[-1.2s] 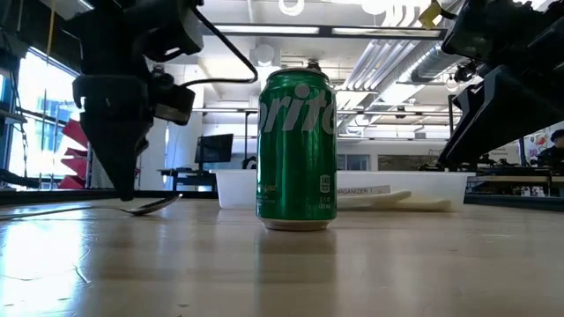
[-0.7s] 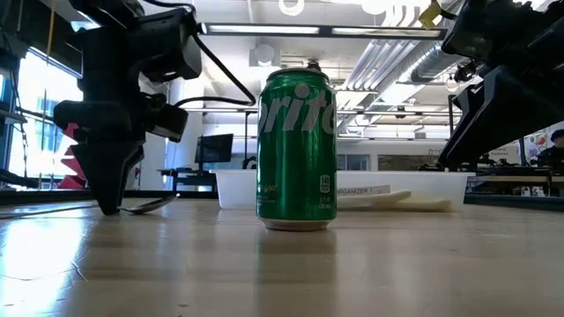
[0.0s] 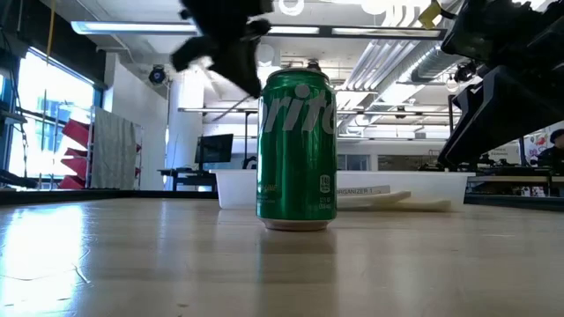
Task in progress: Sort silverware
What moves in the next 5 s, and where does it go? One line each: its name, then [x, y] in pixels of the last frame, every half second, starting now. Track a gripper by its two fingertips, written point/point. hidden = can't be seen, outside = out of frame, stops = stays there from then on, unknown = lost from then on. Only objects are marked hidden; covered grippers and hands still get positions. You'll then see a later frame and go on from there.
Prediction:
robot's left gripper: [260, 99]/[260, 99] [293, 151]/[293, 151] [288, 171]/[287, 174] [247, 111]/[246, 114] [159, 27]/[158, 25] [128, 6]/[127, 2] outside outside [132, 44]/[126, 37] [131, 46]/[124, 39] [141, 67]/[135, 61]
robot's right gripper: [448, 161]/[441, 162] [448, 162]/[442, 163] [449, 163]/[442, 163] [450, 158]/[442, 159] [482, 24]/[467, 37] [482, 16]/[476, 27] [488, 26]/[482, 37] [494, 31]/[484, 45] [472, 34]/[463, 45] [445, 77]/[445, 77] [437, 88]/[437, 88]

